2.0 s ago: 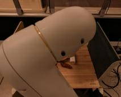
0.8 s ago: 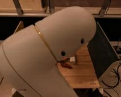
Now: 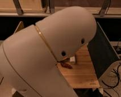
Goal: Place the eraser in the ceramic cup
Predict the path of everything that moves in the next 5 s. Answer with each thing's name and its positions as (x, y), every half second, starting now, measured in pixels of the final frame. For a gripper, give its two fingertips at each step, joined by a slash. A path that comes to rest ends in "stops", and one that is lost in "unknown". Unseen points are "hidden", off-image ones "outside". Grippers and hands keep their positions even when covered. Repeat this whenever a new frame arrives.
robot's right gripper: (72, 54)/(72, 42) (69, 55)/(69, 43) (70, 58)/(73, 45) (65, 59)/(72, 48) (64, 60)/(71, 50) (59, 70)/(64, 58) (58, 71)/(63, 59) (52, 77)/(54, 65) (48, 75)/(49, 63) (49, 75)/(51, 63) (50, 75)/(52, 64)

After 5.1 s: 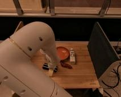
black eraser with white stripes: (50, 68) (50, 68) (50, 68) (50, 69) (50, 72) (51, 69) (50, 64) hidden (43, 49) (42, 43) (42, 41)
robot's right gripper: (50, 75)/(52, 63) (49, 74)/(50, 62) (49, 76)/(49, 64) (49, 75)/(50, 67) (49, 71)/(49, 69) (50, 69)/(50, 68) (48, 62)/(48, 61) (44, 52)/(44, 52) (42, 50)/(42, 49) (40, 41)/(40, 40) (41, 40)/(41, 39)

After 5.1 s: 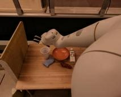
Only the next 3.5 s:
black eraser with white stripes: (42, 41) (42, 42) (41, 43) (42, 46) (41, 47) stops
robot's right gripper: (41, 40)/(41, 39) (40, 41)/(40, 41) (40, 42)/(40, 41) (41, 44)/(41, 44) (39, 46)/(40, 45) (39, 47)/(40, 44) (37, 50)/(41, 41) (37, 51)/(42, 40)

